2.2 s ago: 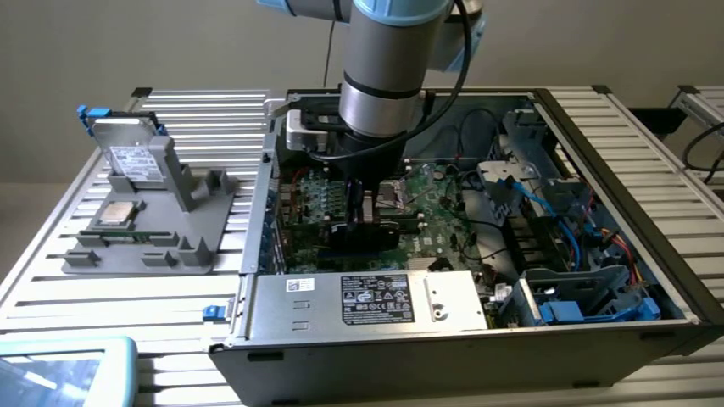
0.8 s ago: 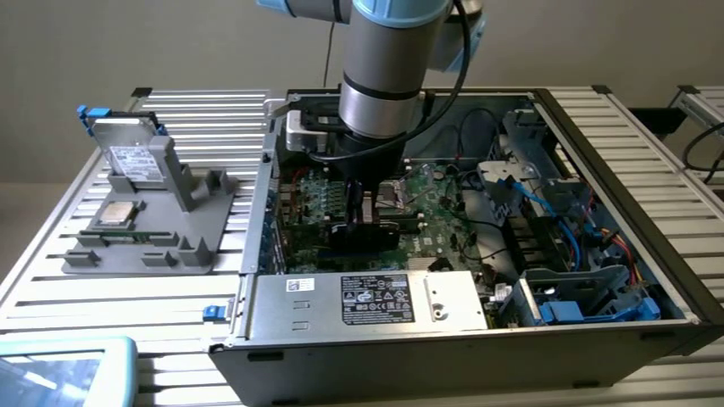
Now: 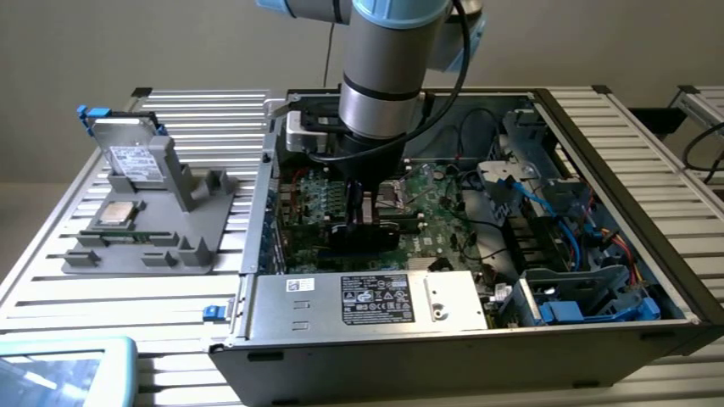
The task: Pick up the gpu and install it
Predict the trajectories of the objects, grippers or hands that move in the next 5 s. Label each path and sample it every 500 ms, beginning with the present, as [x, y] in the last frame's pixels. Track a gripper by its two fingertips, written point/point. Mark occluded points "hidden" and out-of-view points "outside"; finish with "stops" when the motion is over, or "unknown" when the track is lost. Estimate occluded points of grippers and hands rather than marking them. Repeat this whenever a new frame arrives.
gripper: [349, 230]/[350, 240] [349, 231]/[350, 240] [349, 231]/[350, 241] [349, 232]/[350, 241] [349, 232]/[350, 242] [349, 231]/[350, 242] [349, 224]/[351, 246] [351, 219]/[353, 243] [351, 210]/[354, 234] [351, 201]/[354, 225] [351, 198]/[354, 222]

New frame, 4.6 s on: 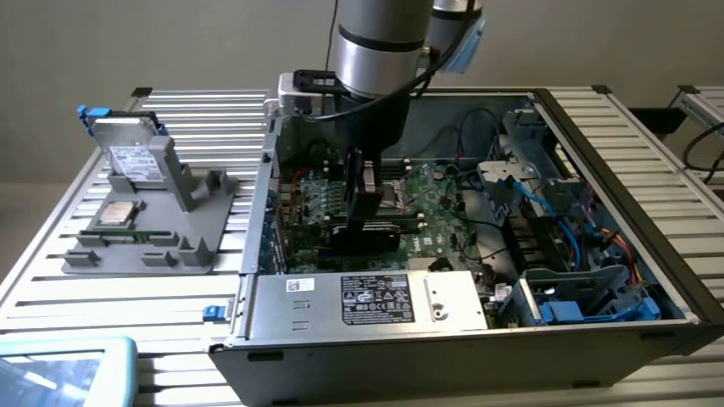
gripper: [351, 199]/[354, 223] [351, 198]/[354, 222] [351, 198]/[354, 222] [351, 198]/[354, 223] [351, 203]/[353, 219] [351, 209]/[351, 214] [343, 213]/[343, 213] [335, 215]/[335, 215] stops

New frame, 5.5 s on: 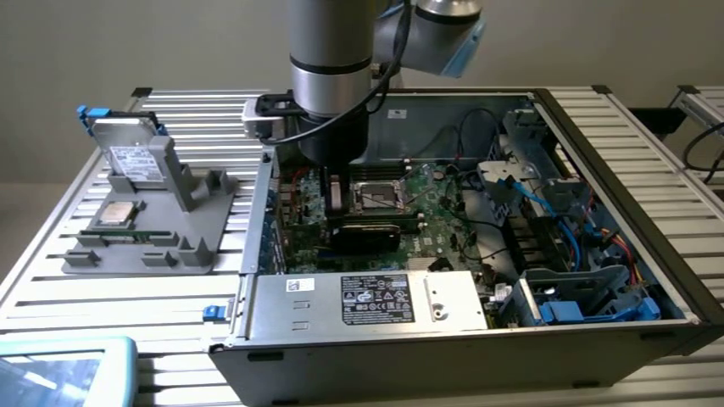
gripper: [334, 222]/[334, 223] [334, 225]/[334, 225] [334, 225]/[334, 226] [334, 219]/[334, 219] [343, 216]/[343, 216] [355, 216]/[355, 216] [356, 220]/[356, 220] [357, 222]/[357, 222] [356, 225]/[356, 225] [355, 225]/[355, 226] [354, 217]/[354, 217]

